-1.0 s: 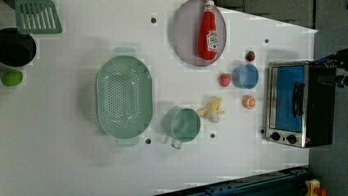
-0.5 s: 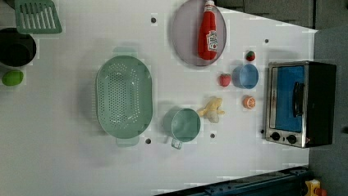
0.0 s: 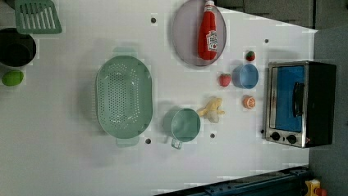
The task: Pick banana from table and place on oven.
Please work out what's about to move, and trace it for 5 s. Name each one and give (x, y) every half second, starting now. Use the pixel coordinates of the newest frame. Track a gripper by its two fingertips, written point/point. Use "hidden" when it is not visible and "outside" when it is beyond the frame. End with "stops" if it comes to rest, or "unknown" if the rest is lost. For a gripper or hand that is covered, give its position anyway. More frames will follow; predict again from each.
peeled toy banana: (212, 110) (212, 110) (212, 110) (212, 109) (213, 109) (226, 102) (246, 92) (309, 93) (329, 97) (345, 102) (337, 105)
black two-finger gripper: outside (284, 95)/(296, 118) (241, 97)/(254, 115) (224, 104)/(235, 117) (208, 111)/(215, 119) (216, 107)/(222, 114) (236, 98)/(241, 106) (297, 99)/(302, 109) (321, 101)/(325, 109) (340, 104)/(342, 111) (330, 109)/(334, 116)

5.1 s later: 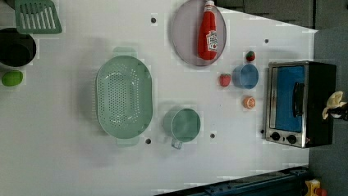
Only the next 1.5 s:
black two-finger gripper: (327, 110)/(332, 117) (325, 102)/(335, 115) (330, 100)/(343, 112) outside

